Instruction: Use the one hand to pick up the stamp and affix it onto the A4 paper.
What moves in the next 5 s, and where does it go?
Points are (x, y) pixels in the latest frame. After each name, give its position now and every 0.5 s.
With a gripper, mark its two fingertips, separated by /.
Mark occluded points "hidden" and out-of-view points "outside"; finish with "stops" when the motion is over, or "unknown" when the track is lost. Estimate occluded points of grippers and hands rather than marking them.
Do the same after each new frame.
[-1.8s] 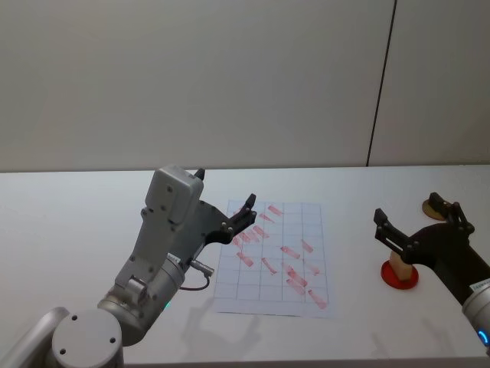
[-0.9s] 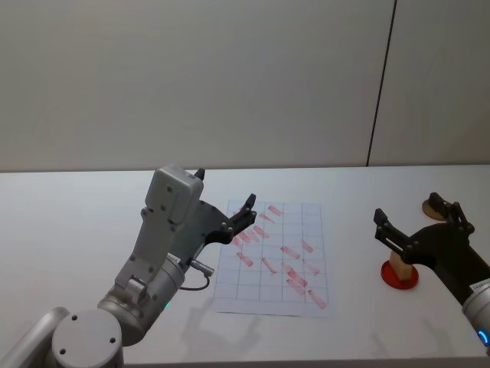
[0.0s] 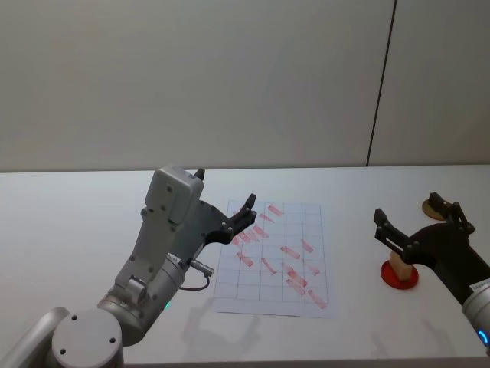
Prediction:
tan rectangular stamp: (400, 265) (400, 265) (399, 265) (399, 265) (400, 265) (400, 265) (400, 265) (400, 265) (399, 266) (398, 263) (385, 243)
right gripper: (378, 210)/(433, 194) (378, 211)/(433, 195) (386, 221)/(438, 211) (391, 231)/(441, 225) (394, 241)/(443, 237) (392, 250)/(438, 246) (387, 257)/(426, 252) (387, 262)/(412, 258) (391, 266)/(406, 263) (389, 264)/(405, 260) (377, 244)/(392, 239)

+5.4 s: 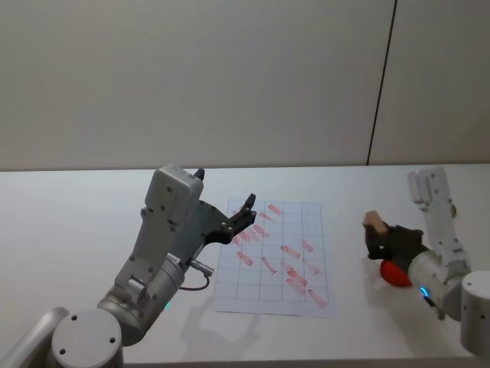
tan rectangular stamp: (375, 228) (338, 244) (316, 258) (304, 269) (303, 270) (303, 272) (306, 274) (308, 257) (321, 215) (349, 210) (388, 228)
right gripper: (367, 228)/(382, 223) (331, 245)/(346, 240) (309, 258)/(325, 253) (297, 269)/(312, 264) (296, 270)/(311, 265) (296, 273)/(311, 268) (299, 274)/(314, 269) (301, 258)/(316, 252) (313, 215)/(329, 210) (341, 208)/(358, 204) (380, 226)/(397, 223)

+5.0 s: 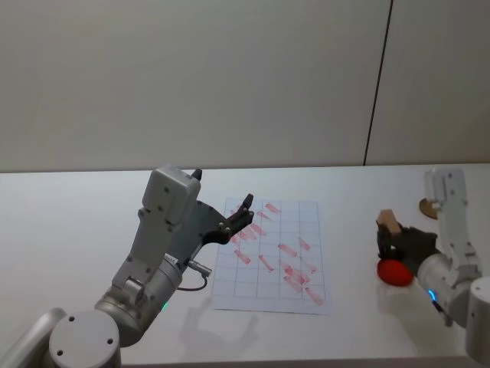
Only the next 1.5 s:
tan rectangular stamp: (388, 228) (400, 249) (400, 258) (400, 262)
right gripper: (380, 226)/(397, 223) (394, 248)/(410, 246) (390, 258)/(411, 254) (384, 254)/(419, 250)

